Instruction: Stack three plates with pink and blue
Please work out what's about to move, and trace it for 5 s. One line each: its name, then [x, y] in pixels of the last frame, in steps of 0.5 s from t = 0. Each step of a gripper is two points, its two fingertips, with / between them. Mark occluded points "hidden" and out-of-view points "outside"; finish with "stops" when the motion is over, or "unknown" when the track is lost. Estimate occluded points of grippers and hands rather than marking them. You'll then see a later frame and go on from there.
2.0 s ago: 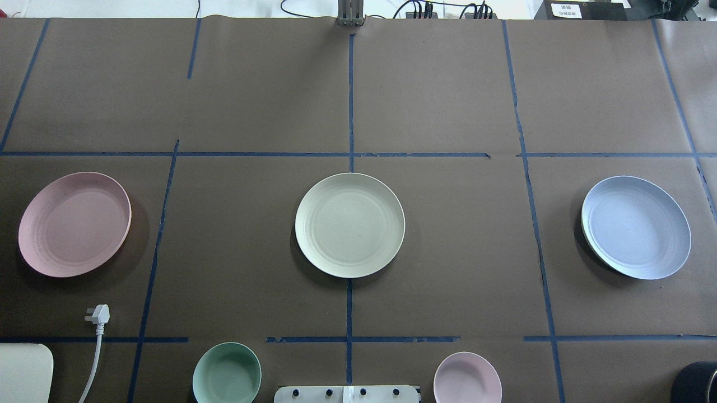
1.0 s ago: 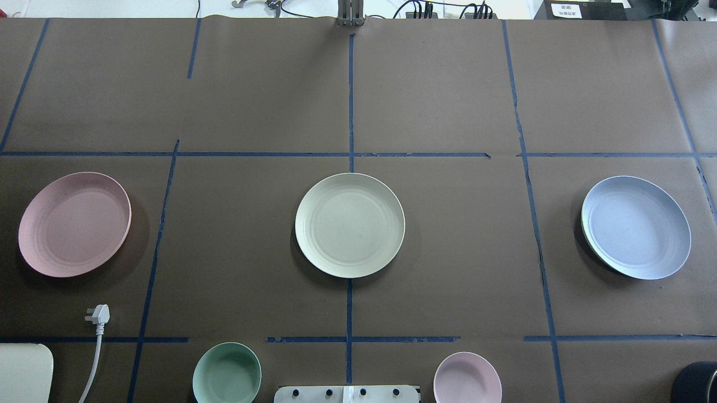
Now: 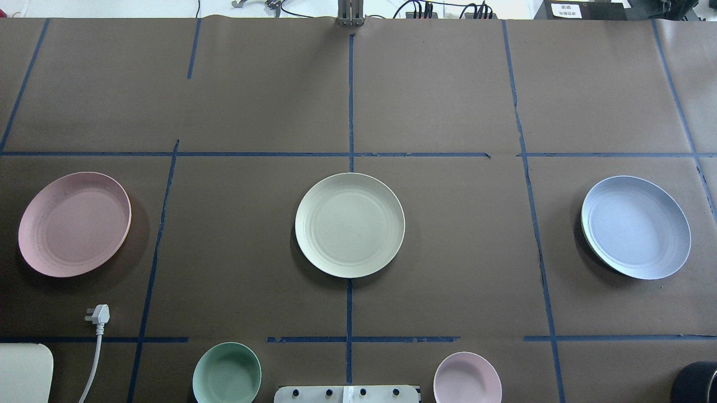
pink plate: [75, 224] [75, 224] [75, 224] [90, 212] [122, 186] [154, 160] [247, 156] [332, 206] [354, 232] [354, 230] [351, 224]
robot's left gripper: outside outside [8, 210]/[45, 211] [27, 218]/[42, 218] [47, 222]/[49, 222] [101, 166]/[103, 166] [203, 152]/[205, 152] [280, 203]/[282, 203] [301, 232]/[303, 231] [258, 210]/[295, 206] [137, 156]/[179, 162]

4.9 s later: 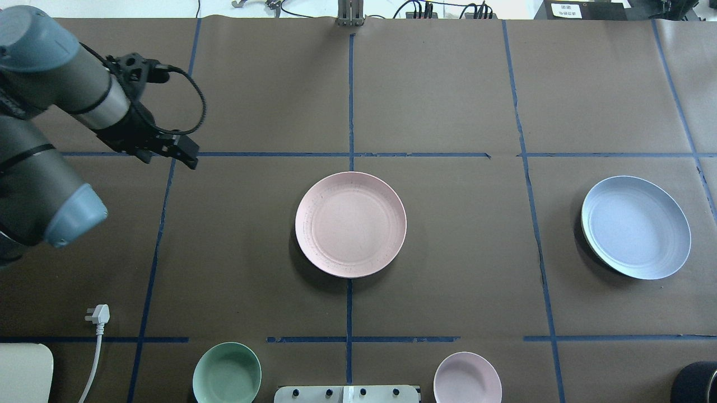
blue plate: [636, 227] [636, 227] [636, 227] [636, 227] [636, 227] [636, 227] [631, 225] [622, 219] [605, 214] [495, 186] [395, 163]
robot's left gripper: [151, 159]/[193, 165] outside/[7, 146] outside outside outside outside outside outside outside outside outside
robot's right gripper: outside outside outside [694, 220]/outside [671, 225]/[701, 226] [657, 216]/[684, 217] [663, 217]/[666, 217] [660, 216]/[662, 216] [634, 194]/[635, 195] [538, 159]/[540, 160] [423, 180]/[424, 180]

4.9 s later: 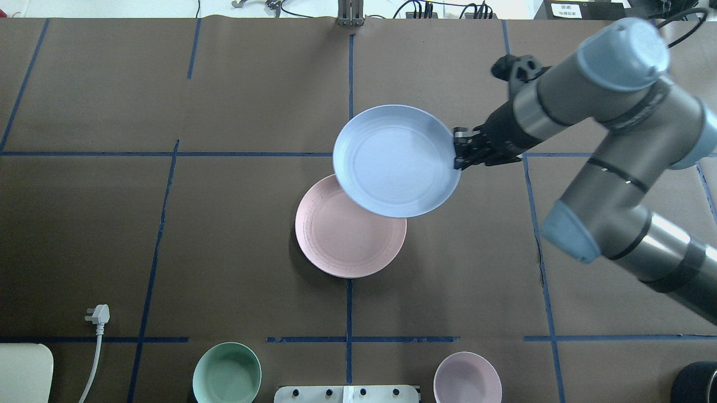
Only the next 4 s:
blue plate: [397, 160] [377, 188] [357, 216] [352, 223] stops
robot's right gripper: [432, 175]/[434, 175] [390, 209]/[392, 209] [384, 211]/[408, 215] [423, 171]/[466, 176] [576, 136]/[615, 127] outside outside stops

